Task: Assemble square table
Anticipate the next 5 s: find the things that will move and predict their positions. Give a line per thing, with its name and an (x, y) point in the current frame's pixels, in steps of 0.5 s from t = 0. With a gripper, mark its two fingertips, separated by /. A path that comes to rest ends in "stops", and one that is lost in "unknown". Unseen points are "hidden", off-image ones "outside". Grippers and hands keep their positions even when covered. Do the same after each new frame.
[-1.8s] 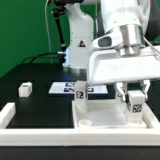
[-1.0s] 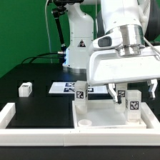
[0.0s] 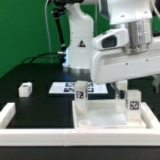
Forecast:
white table leg: (133, 106) (136, 106) (138, 106) (139, 106) (140, 107) (141, 107) (141, 107) (141, 107) (141, 108) stops
white square tabletop: (108, 115) (110, 115) (111, 114) (113, 114) (115, 114) (115, 114) (115, 114) (115, 114) stops
white table leg: (81, 97) (83, 97) (84, 97) (86, 96) (90, 96) stops
white table leg: (121, 96) (122, 96) (123, 95) (125, 95) (130, 96) (130, 96) (130, 96) (130, 96) stops
gripper: (124, 98)/(151, 93) (125, 99)/(152, 94) (133, 97)/(146, 96) (133, 97)/(146, 98) (137, 97)/(146, 100) (133, 97)/(155, 101) (131, 100)/(159, 100) (129, 105)/(155, 100) (135, 103)/(148, 102) (134, 103)/(147, 104) (140, 102)/(147, 105)

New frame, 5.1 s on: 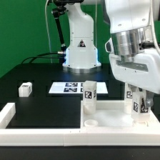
gripper: (140, 102)/(147, 105) (130, 102)/(155, 105) (126, 105)/(156, 103) (135, 106)/(151, 104) (133, 105)/(147, 105) (133, 104)/(144, 107) (140, 103)/(143, 107) (138, 101)/(149, 109) (135, 102)/(159, 107) (130, 106)/outside (134, 106)/(151, 106)

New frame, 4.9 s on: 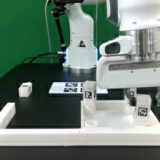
white table leg: (142, 110) (139, 110) (141, 111) (141, 111) (141, 111) (139, 111) (138, 111) (140, 111) stops
gripper: (136, 106)/(153, 105) (133, 105)/(145, 107) (138, 104)/(142, 109) (141, 103)/(146, 109) (134, 105)/(156, 110) (122, 108)/(152, 107) (131, 107)/(144, 108) (132, 106)/(143, 109) (136, 105)/(139, 109) (138, 105)/(138, 110) (138, 104)/(138, 110)

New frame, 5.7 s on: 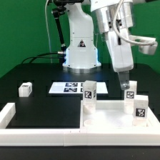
gripper: (124, 82)/(127, 88) (123, 83)/(126, 89) (113, 82)/(118, 87) (85, 77)/(100, 78) (73, 80)/(95, 79) (27, 79)/(50, 80) (8, 80)/(31, 80) (15, 88)/(37, 86) (17, 84)/(37, 81) (15, 87)/(34, 83) (13, 89)/(32, 87)

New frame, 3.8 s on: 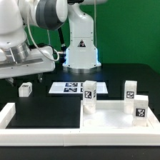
white table leg: (26, 90) (26, 90) (26, 90) (26, 90) (26, 90) (26, 90) (26, 89) (27, 85) (25, 80) (24, 74) (25, 73)
gripper: (14, 86)/(34, 83) (19, 84)/(39, 80) (12, 89)/(31, 87) (13, 89)/(31, 87) (13, 91)/(32, 89) (17, 91)/(35, 89) (21, 90)/(29, 90) (21, 90)/(29, 90) (21, 76)/(29, 75) (18, 79)/(27, 78) (19, 73)/(30, 73)

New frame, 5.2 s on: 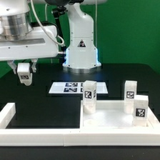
white table leg: (25, 74) (40, 74) (56, 74) (74, 82) (92, 90) (89, 90) (90, 98) (91, 104) (90, 106) (92, 107) (92, 107)
gripper: (20, 73)/(30, 72) (51, 71)/(63, 70) (50, 71)/(62, 71) (71, 84)/(83, 84) (87, 86)/(100, 86) (85, 89)/(97, 90) (85, 95)/(98, 96) (86, 98)/(99, 99) (84, 102)/(97, 103) (80, 102)/(102, 103) (77, 102)/(105, 104)

